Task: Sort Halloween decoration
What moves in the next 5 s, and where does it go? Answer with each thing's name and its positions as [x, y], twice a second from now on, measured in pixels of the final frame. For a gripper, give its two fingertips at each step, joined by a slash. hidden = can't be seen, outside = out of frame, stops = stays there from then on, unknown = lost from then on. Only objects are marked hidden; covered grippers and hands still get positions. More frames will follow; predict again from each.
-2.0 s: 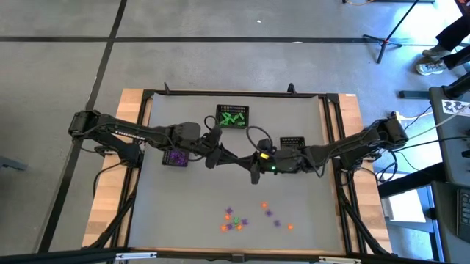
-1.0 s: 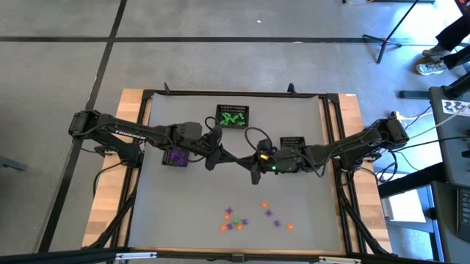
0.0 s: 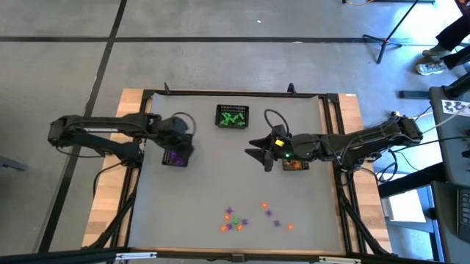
robot's left gripper: [190, 148]/[190, 148] [173, 144]/[176, 146] [191, 140]/[195, 144] [211, 134]/[212, 139] [211, 137]/[212, 143] [212, 141]/[213, 147] stops
robot's right gripper: [245, 150]/[249, 143] [245, 159]/[248, 151] [257, 184]/[259, 174] [278, 203]/[280, 194] [266, 212]/[269, 203] [264, 206]/[267, 197] [264, 206]/[266, 196] [264, 208]/[266, 199] [262, 204]/[263, 201] [264, 198]/[264, 198] [286, 163]/[286, 163]

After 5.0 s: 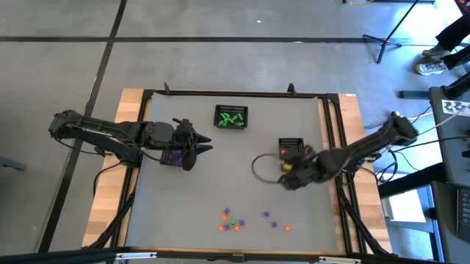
orange toy pumpkin: [287, 228] [287, 228] [287, 228] [287, 228] [287, 228] hidden hidden hidden [295, 153] stops
robot's right gripper: [284, 166]/[284, 166] [299, 158]/[301, 157] [282, 184]/[285, 177] [292, 237]/[292, 229] [287, 231]/[287, 224] [288, 227]/[289, 224] [288, 209]/[288, 209] [294, 159]/[294, 158] [296, 148]/[299, 146] [276, 167]/[279, 162] [265, 208]/[265, 202]

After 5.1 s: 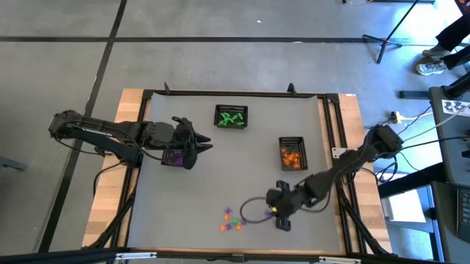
purple toy spider: [268, 213] hidden hidden hidden hidden [252, 172] [248, 165] [244, 159] [244, 159] [244, 159] hidden
robot's left gripper: [211, 141]/[212, 146] [211, 141]/[212, 147] [211, 141]/[212, 147] [210, 141]/[212, 146] [211, 142]/[213, 147] [228, 155]/[230, 157] [242, 159]/[244, 159] stops
robot's right gripper: [269, 214]/[269, 208] [271, 218]/[272, 212] [269, 215]/[270, 209] [271, 213]/[271, 212] [268, 204]/[268, 204] [252, 174]/[252, 174] [248, 163]/[248, 163] [246, 162]/[246, 162] [246, 162]/[246, 162] [245, 162]/[245, 162] [241, 165]/[241, 165]

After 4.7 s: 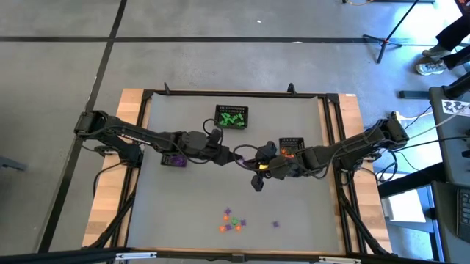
purple toy spider: [242, 160] hidden hidden hidden hidden hidden hidden hidden [178, 153] hidden hidden
robot's left gripper: [240, 158]/[242, 158] [240, 161]/[242, 162] [240, 162]/[241, 163] [240, 162]/[240, 162] [226, 152]/[226, 152] [172, 142]/[172, 142] [171, 145]/[175, 147] [200, 136]/[201, 140] [206, 135]/[207, 140] stops
robot's right gripper: [244, 163]/[244, 163] [241, 165]/[241, 165] [240, 164]/[240, 164] [240, 165]/[240, 165] [246, 168]/[250, 157] [246, 166]/[249, 157] [247, 173]/[249, 164] [268, 210]/[269, 200] [277, 231]/[277, 222] [276, 229]/[276, 221] [273, 233]/[273, 227]

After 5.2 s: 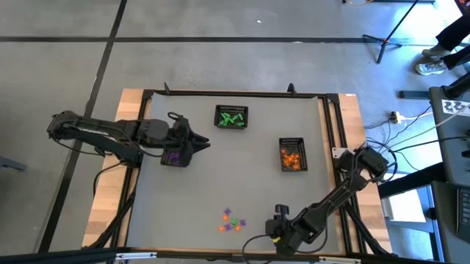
purple toy spider: hidden hidden hidden hidden [246, 183] [225, 166] [225, 159] [225, 152] [225, 145] [225, 147] [224, 149]
robot's left gripper: [209, 141]/[210, 146] [211, 150]/[212, 155] [211, 151]/[212, 155] [211, 150]/[212, 155] [213, 150]/[214, 155] [221, 158]/[221, 163] [221, 161]/[221, 167] [220, 150]/[221, 156] [222, 149]/[224, 155] [224, 147]/[226, 152] [224, 147]/[227, 152]
robot's right gripper: [270, 237]/[270, 227] [270, 232]/[271, 222] [272, 225]/[273, 223] [271, 214]/[271, 214] [246, 180]/[246, 180] [225, 162]/[225, 162] [223, 153]/[223, 153] [227, 142]/[227, 142] [227, 140]/[227, 140] [225, 144]/[225, 144] [224, 144]/[224, 144]

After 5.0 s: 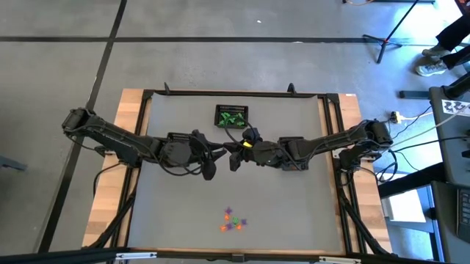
purple toy spider: [224, 149] [224, 149] hidden hidden hidden [178, 154] [178, 154] [178, 154] hidden hidden hidden
robot's left gripper: [224, 147]/[227, 152] [226, 150]/[226, 150] [220, 153]/[220, 153] [181, 146]/[181, 146] [174, 153]/[174, 153] [175, 151]/[180, 153] [192, 136]/[192, 141] [194, 140]/[195, 145] [194, 144]/[195, 149] stops
robot's right gripper: [224, 144]/[224, 144] [224, 144]/[224, 144] [221, 143]/[227, 137] [227, 137]/[234, 129] [226, 141]/[233, 132] [229, 168]/[231, 157] [253, 224]/[250, 210] [245, 227]/[244, 213] [244, 223]/[244, 214] [247, 218]/[247, 215] [243, 202]/[243, 202]

